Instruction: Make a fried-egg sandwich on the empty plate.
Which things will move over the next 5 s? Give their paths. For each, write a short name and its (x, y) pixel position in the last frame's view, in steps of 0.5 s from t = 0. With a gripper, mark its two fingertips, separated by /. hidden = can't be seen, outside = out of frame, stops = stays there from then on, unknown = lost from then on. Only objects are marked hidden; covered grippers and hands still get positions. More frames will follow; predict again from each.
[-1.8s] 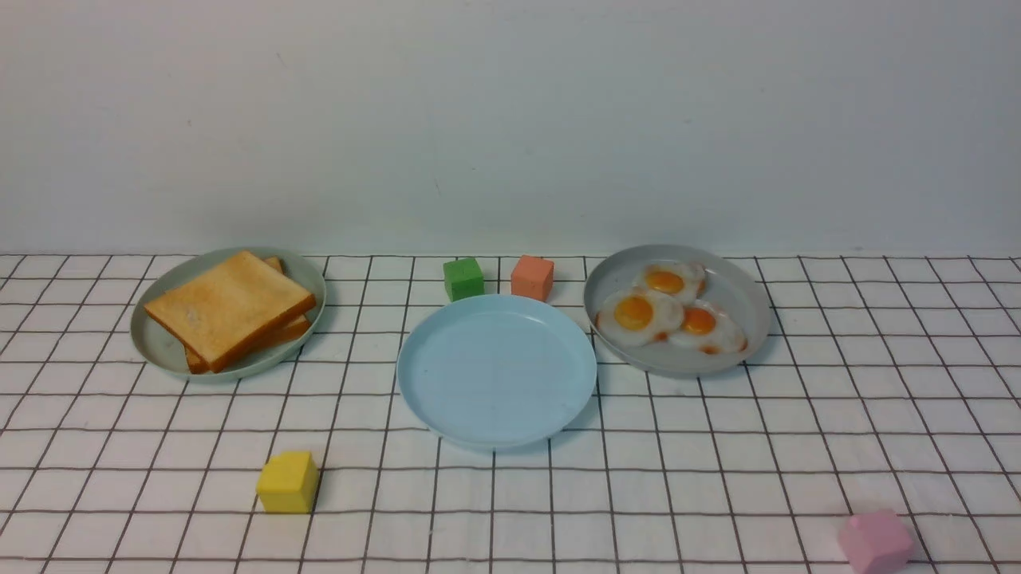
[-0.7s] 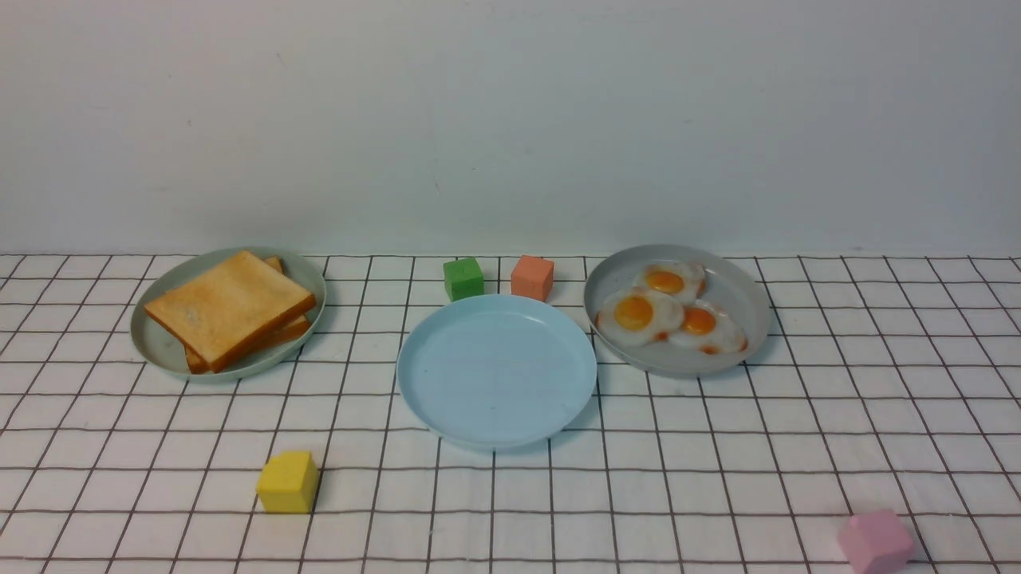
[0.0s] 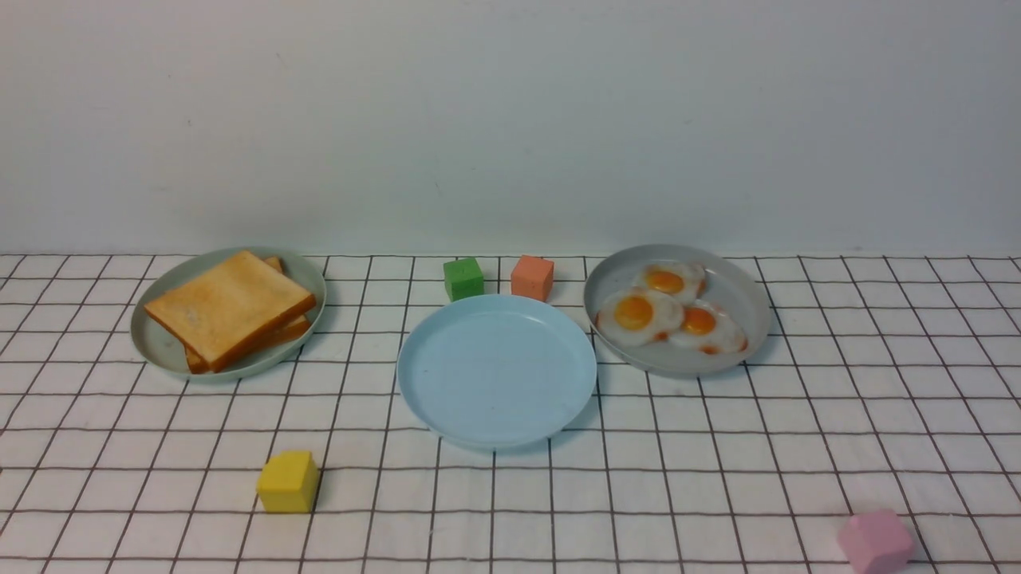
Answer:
toast slice: (230, 306) (230, 306) (230, 306) (230, 306) (229, 307) (227, 308) (227, 305) (279, 312) (408, 343) (489, 368) (493, 373)
robot's left gripper: outside (163, 406)/(163, 406) (204, 380)/(204, 380) (261, 326)/(261, 326) (237, 292)/(259, 298) (243, 305)/(281, 324) (256, 326)/(266, 333) (310, 240)/(312, 242) (516, 346)/(518, 348) (512, 349)/(554, 381) (435, 224)/(435, 224)
robot's right gripper: outside outside outside (1008, 481)/(1008, 481) (958, 498)/(959, 497) (956, 496)/(958, 495) (950, 510)/(952, 507) (1009, 504)/(1012, 500) outside outside (836, 393)/(843, 391)

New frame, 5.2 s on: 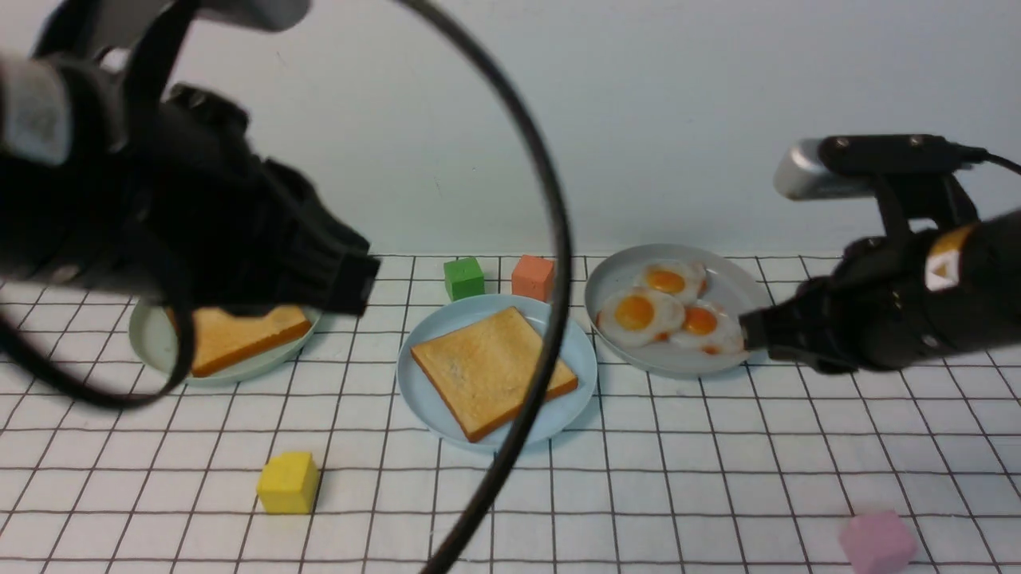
fried egg: (638, 316) (638, 316) (638, 316) (638, 316) (636, 316) (629, 317) (605, 300) (571, 271) (469, 325) (483, 342) (497, 358)
robot's left gripper: (354, 256)/(354, 256) (274, 304)/(274, 304) (273, 286)/(273, 286) (273, 285)/(273, 285) (274, 276)/(274, 276) (275, 263)/(275, 263) (273, 262)/(275, 263) (265, 260)/(268, 262) (260, 273)/(263, 274) (254, 273)/(258, 275) (274, 301)/(279, 304)
robot's right gripper: (772, 347)/(780, 346) (690, 302)/(722, 305) (649, 293)/(688, 300) (643, 292)/(681, 298) (646, 296)/(678, 301) (652, 303)/(671, 306) (665, 267)/(669, 267) (635, 193)/(636, 193) (480, 267)/(481, 267) (474, 303)/(475, 304) (517, 288)/(531, 295)

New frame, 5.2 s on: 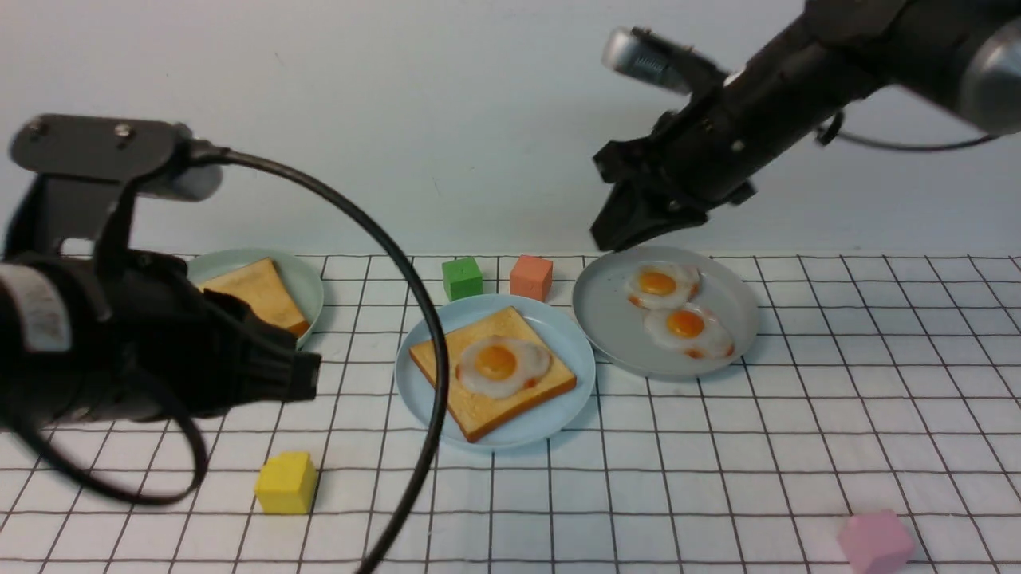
toast slice: (233, 317) (233, 317) (233, 317) (230, 318) (214, 319) (337, 283) (427, 312) (486, 348) stops
robot's left gripper: (277, 347)/(277, 347) (254, 325)/(254, 325) (229, 299)/(254, 312) (239, 328)/(264, 349) (252, 337)/(253, 338) (319, 244)/(319, 244) (517, 343)/(517, 343) (522, 364)/(526, 369) (500, 298)/(536, 321) (326, 128)/(326, 128) (118, 482)/(118, 482)
robot's right gripper: (598, 239)/(609, 240) (807, 329)/(808, 328) (883, 405)/(884, 403) (880, 405)/(883, 404) (890, 432)/(894, 429) (973, 415)/(977, 412) outside outside outside outside outside

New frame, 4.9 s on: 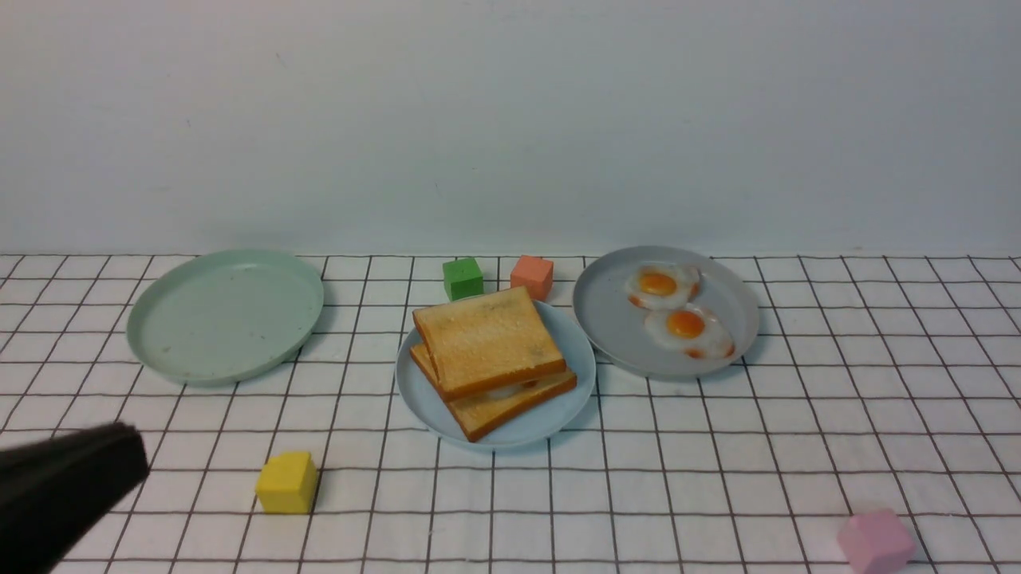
robot's left gripper: (133, 440)/(133, 440) outside outside outside outside outside (73, 555)/(74, 556) outside stops

